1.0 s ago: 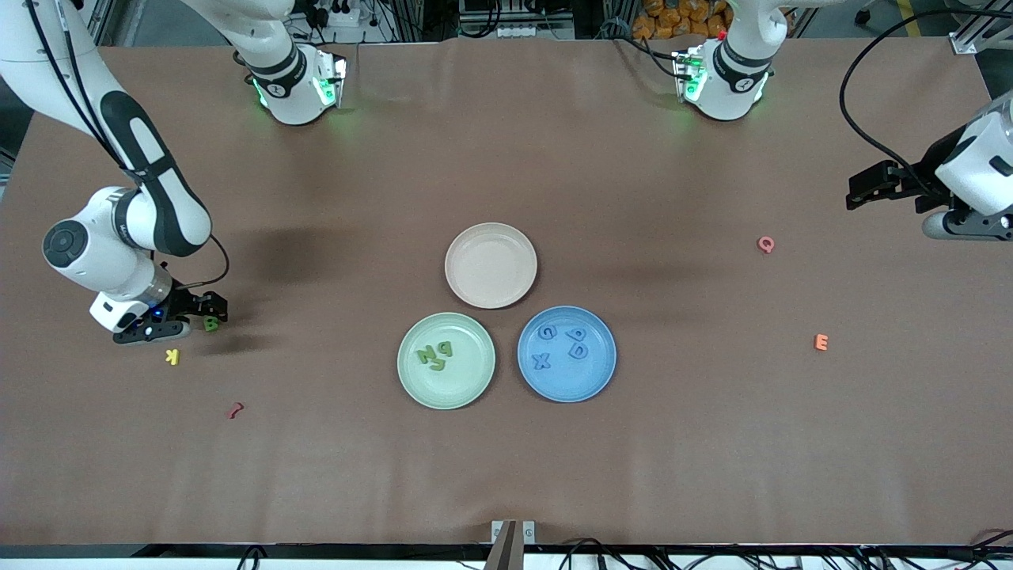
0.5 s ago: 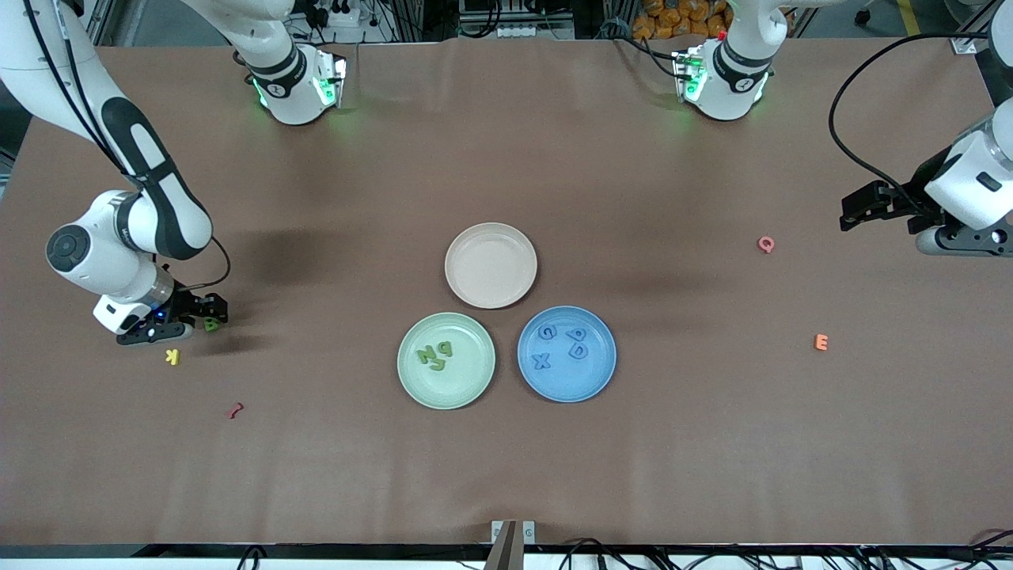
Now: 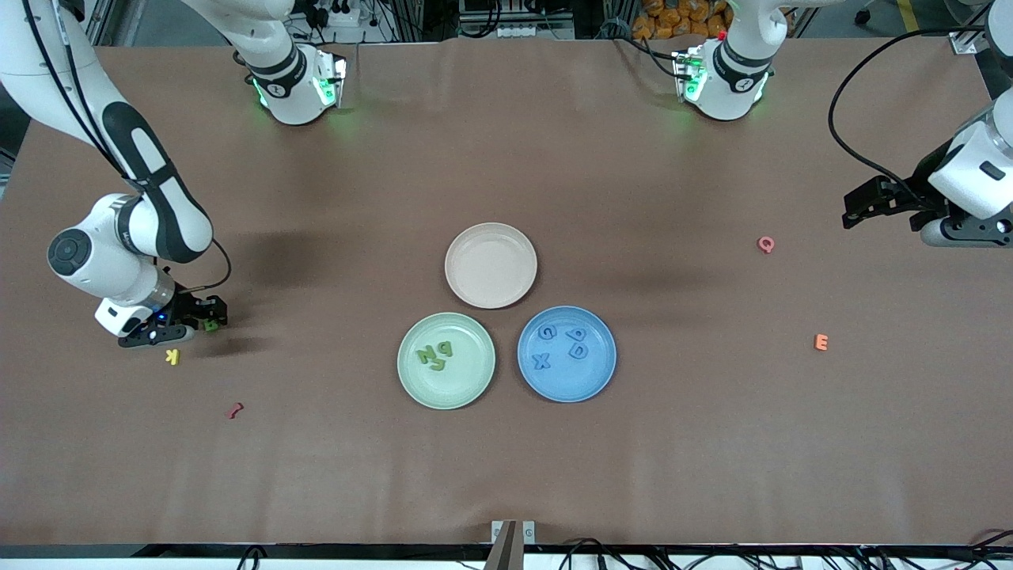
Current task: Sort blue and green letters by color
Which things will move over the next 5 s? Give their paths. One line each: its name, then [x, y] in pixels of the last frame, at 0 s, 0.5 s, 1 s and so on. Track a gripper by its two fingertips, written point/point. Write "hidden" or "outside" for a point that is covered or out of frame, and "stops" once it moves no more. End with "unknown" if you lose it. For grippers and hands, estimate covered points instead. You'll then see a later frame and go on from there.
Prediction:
green letter B: [211, 323] [211, 323] hidden hidden hidden hidden hidden [442, 361] stops
robot's left gripper: [847, 224]/[909, 226] [850, 227]/[912, 228] [855, 229]/[918, 230] [855, 229]/[917, 230] [864, 229]/[928, 229] [858, 230]/[922, 231] [863, 234]/[928, 235] [868, 238]/[935, 240] stops
robot's right gripper: [196, 325]/[224, 320] [203, 326]/[219, 323] [202, 327]/[213, 324] [194, 332]/[205, 329] [255, 342]/[267, 342] [349, 346]/[360, 349] [408, 351]/[418, 355] [422, 352]/[437, 358] [391, 350]/[432, 366] [294, 337]/[347, 345] [184, 307]/[249, 306]

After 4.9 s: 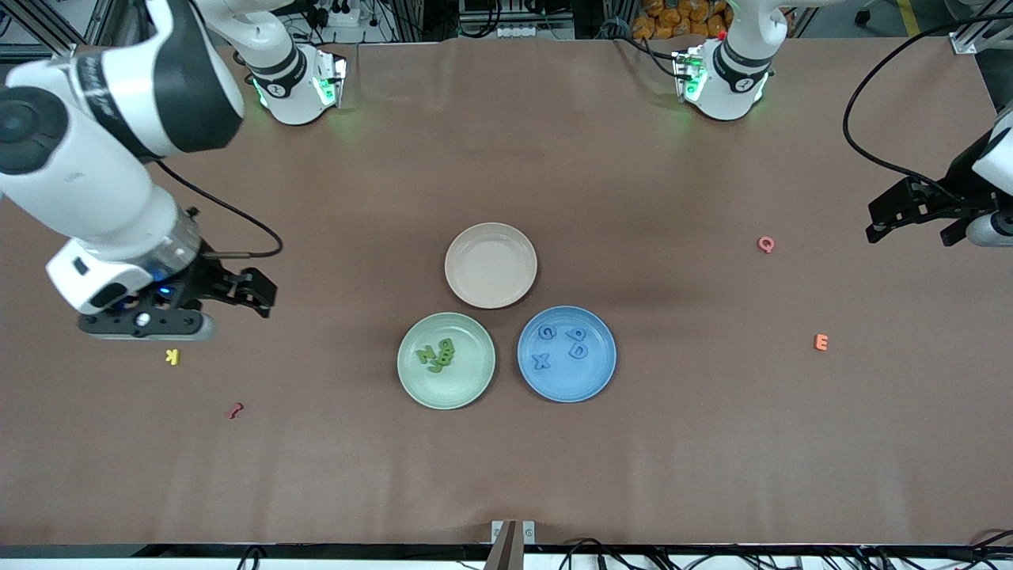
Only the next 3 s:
robot's right gripper: [203, 311]/[266, 312] [107, 261]/[179, 261] [86, 253]/[154, 255] [84, 258]/[151, 260] [58, 257]/[126, 256] stops

